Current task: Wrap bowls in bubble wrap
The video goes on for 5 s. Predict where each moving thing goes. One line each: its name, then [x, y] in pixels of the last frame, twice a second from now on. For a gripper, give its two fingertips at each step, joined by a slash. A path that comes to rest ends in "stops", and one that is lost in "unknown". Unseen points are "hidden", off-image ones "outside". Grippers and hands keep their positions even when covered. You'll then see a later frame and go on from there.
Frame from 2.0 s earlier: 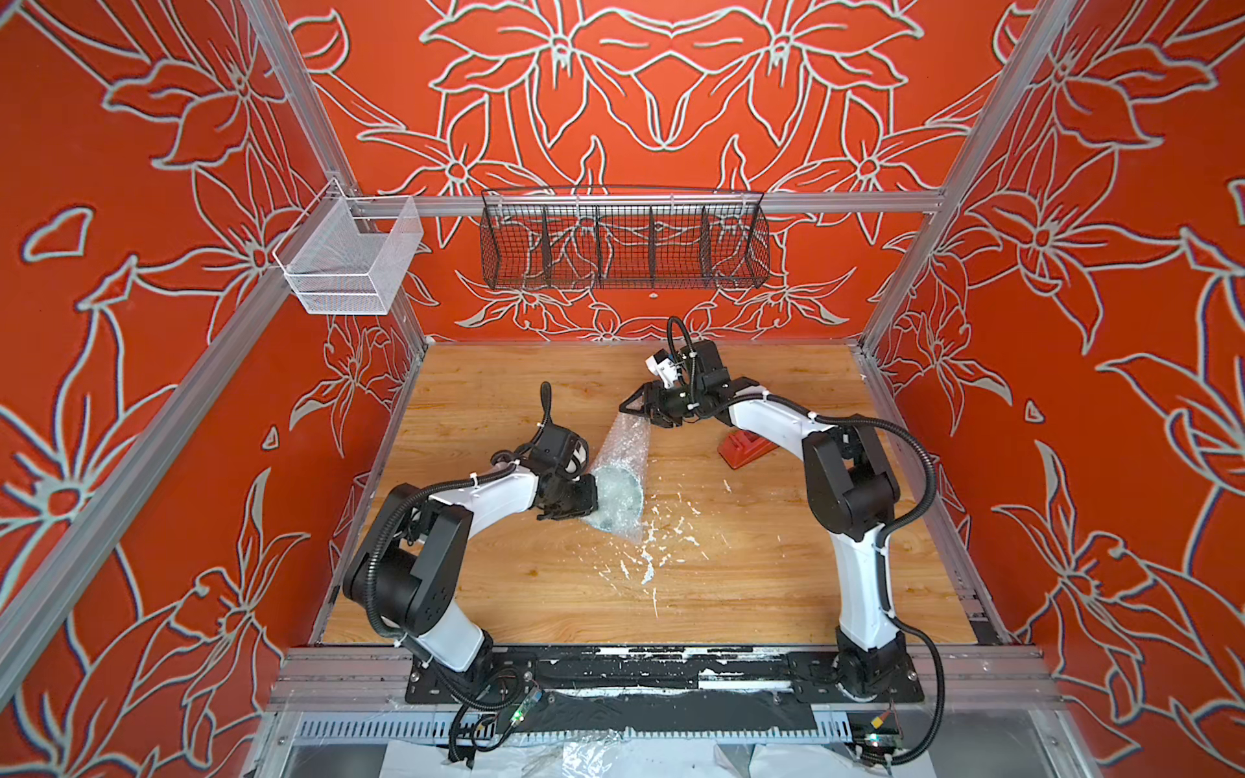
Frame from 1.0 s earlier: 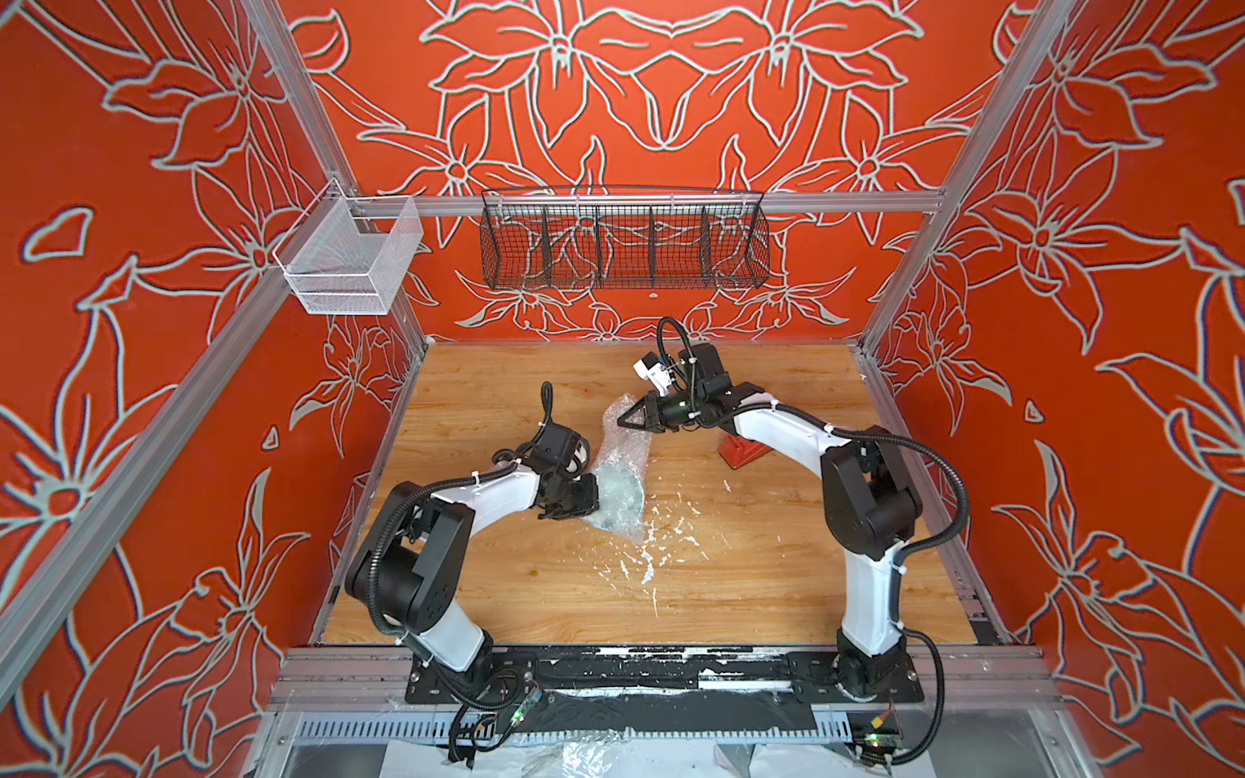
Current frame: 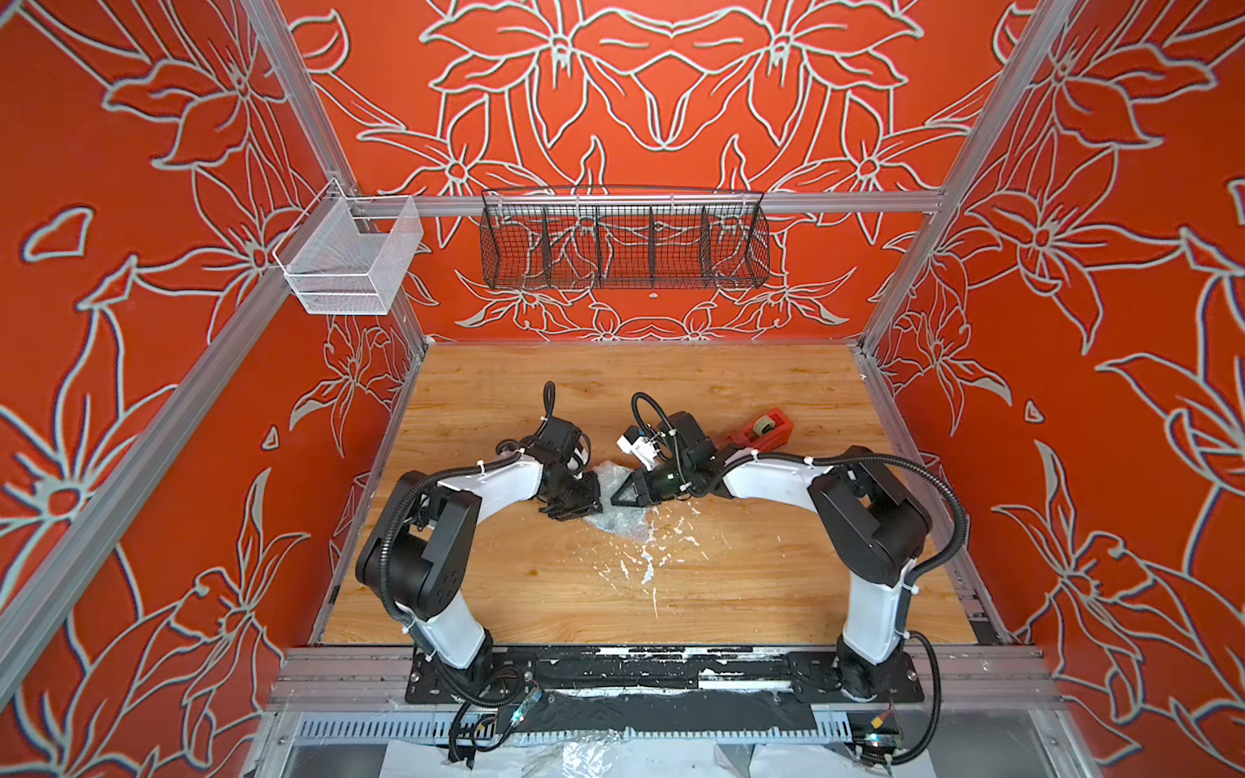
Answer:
left gripper: [599, 512]/[601, 506] [594, 513]/[598, 507] [591, 515]/[595, 509] [589, 513]/[593, 507] [591, 510]/[595, 504] [592, 508]/[596, 502] [592, 505]/[597, 499] [590, 495]/[595, 487] [594, 484]/[598, 477] stops

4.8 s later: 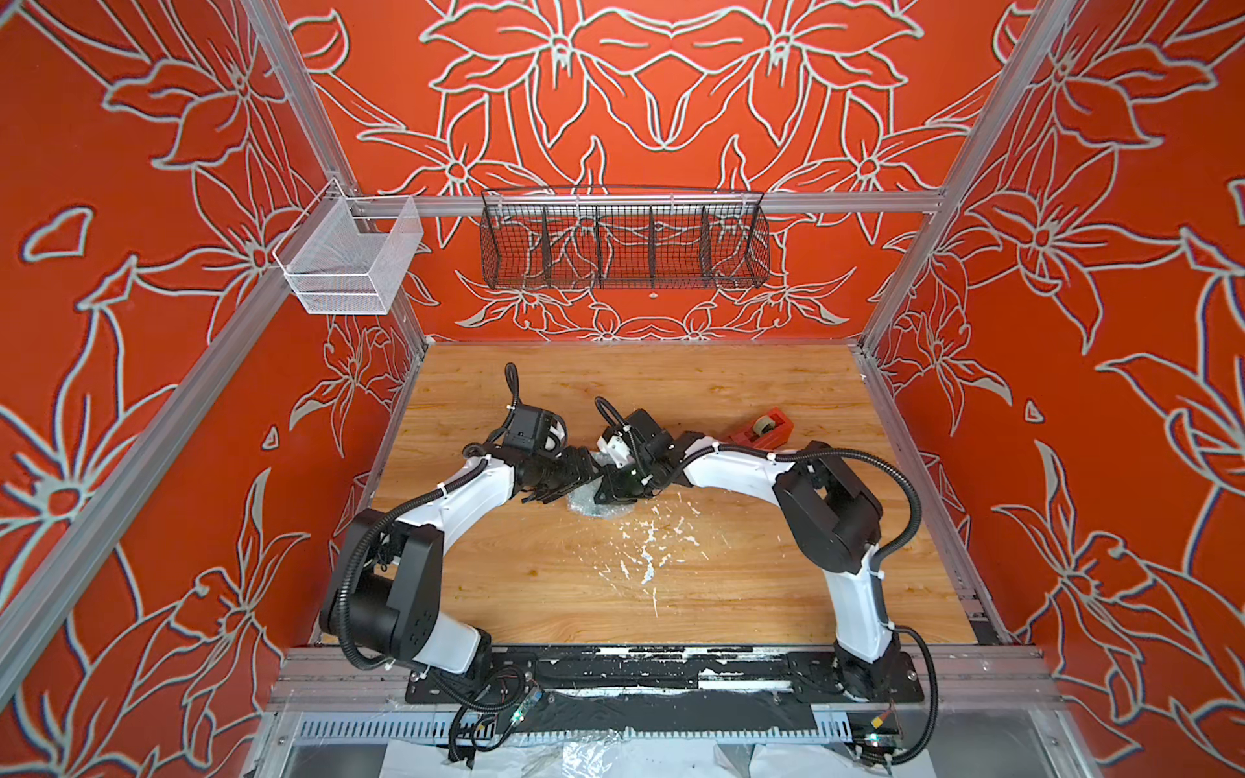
left gripper: [593, 477]/[597, 469] [588, 479]/[592, 471] [583, 481]/[586, 473] [578, 482]/[582, 475] [578, 485]/[582, 477] [572, 495]/[576, 486] [566, 504]/[570, 494] stops
right gripper: [593, 498]/[599, 504] [593, 498]/[599, 504] [595, 496]/[601, 502] [599, 491]/[604, 497] [622, 481]/[628, 487] [684, 460]/[689, 467] [747, 440]/[751, 447] stops

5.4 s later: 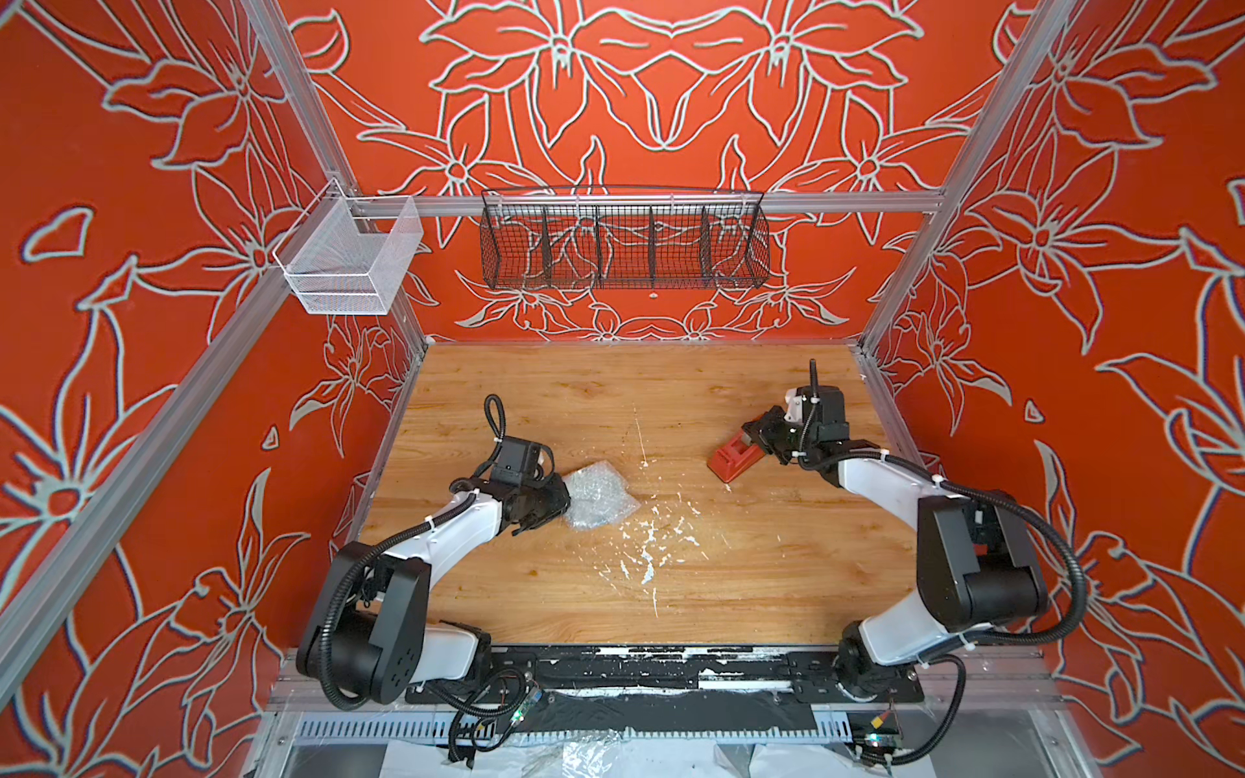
red tape dispenser: [741, 451] [725, 459] [718, 458] [714, 457] [714, 457] [711, 453] stops
right gripper: [743, 424]/[749, 436] [730, 425]/[736, 435] [717, 433]/[722, 442] [708, 453]/[713, 460] [704, 477]/[708, 482] [700, 486]/[704, 491] [699, 490]/[703, 496] [684, 487]/[688, 493] [637, 488]/[641, 493] [602, 501]/[606, 506] [593, 504]/[597, 509]

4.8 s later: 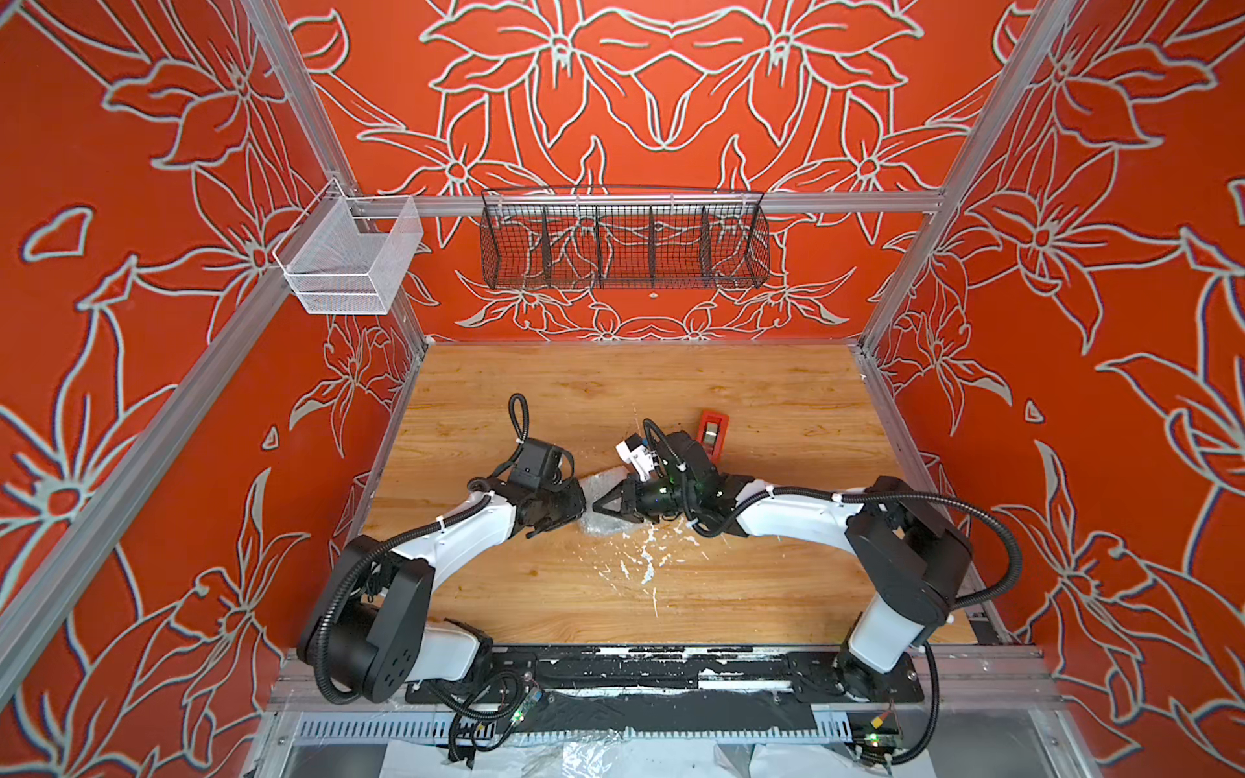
right gripper: [591, 506]/[595, 512] [598, 500]/[601, 505] [602, 500]/[606, 506] [604, 508]/[608, 513] [605, 514]/[611, 520] [605, 510]/[611, 518] [601, 501]/[605, 507] [603, 507]/[609, 513] [599, 520]/[604, 526] [599, 528]/[605, 534] [597, 531]/[605, 539]

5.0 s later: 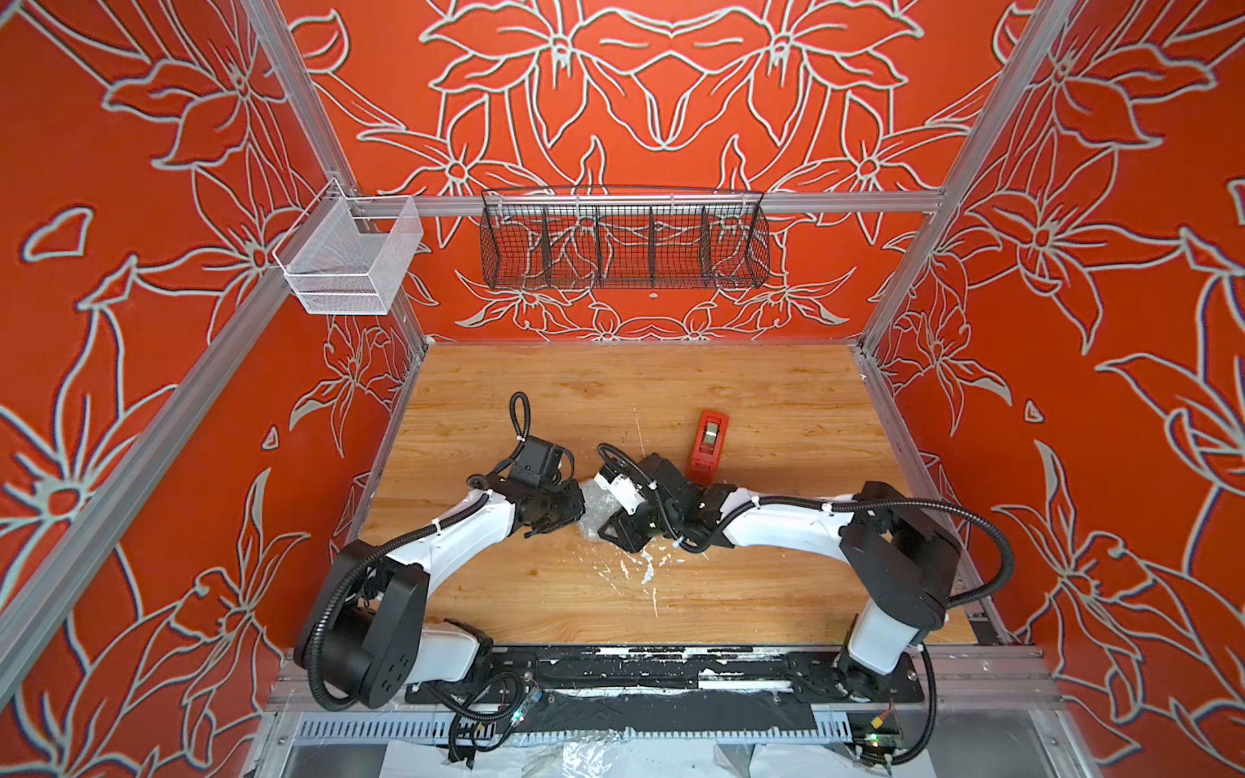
pale green bowl: [611, 504] [609, 505] [609, 500] [610, 493] [611, 487] [613, 482] hidden hidden [601, 455] stops
clear bubble wrap sheet: [611, 504] [609, 505] [609, 500] [610, 492] [611, 485] [612, 478] [609, 470] [603, 460] stops
left gripper: [582, 513]/[586, 504] [584, 513]/[588, 503] [584, 509]/[588, 499] [584, 497]/[589, 487] [585, 485]/[590, 475] [589, 472]/[593, 462] [593, 453]/[599, 443] [586, 435]/[592, 424] [567, 434]/[572, 422] [560, 436]/[565, 426] [558, 444]/[564, 433]
right gripper: [597, 531]/[605, 539] [595, 534]/[603, 542] [593, 530]/[601, 538] [592, 525]/[600, 533] [591, 521]/[599, 529] [589, 515]/[597, 523] [586, 500]/[594, 507] [584, 487]/[592, 494] [585, 480]/[593, 488] [586, 476]/[593, 484] [590, 471]/[598, 479]

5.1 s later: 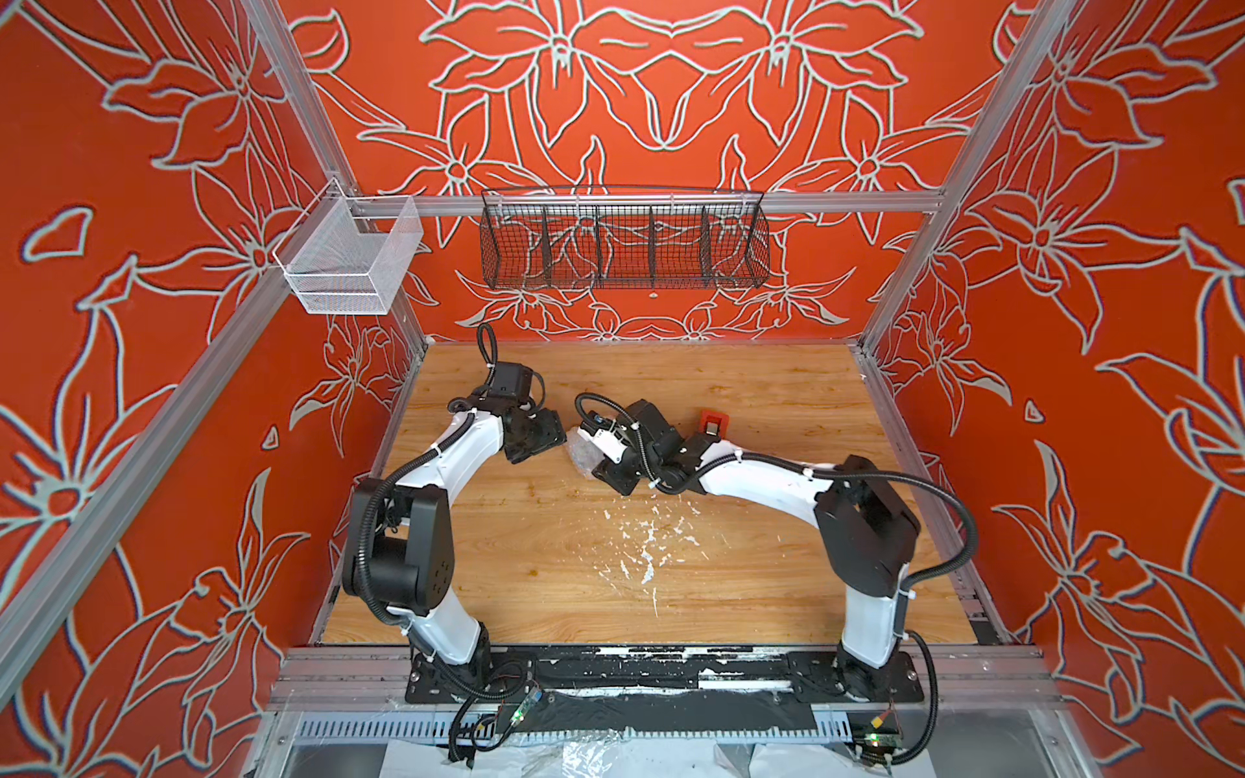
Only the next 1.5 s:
left gripper: [558, 445]/[564, 434] [543, 451]/[529, 420] [525, 480]/[519, 451] [528, 498]/[524, 469]
right gripper: [591, 471]/[599, 478] [696, 407]/[716, 408] [772, 430]/[796, 424] [785, 464]/[807, 461]

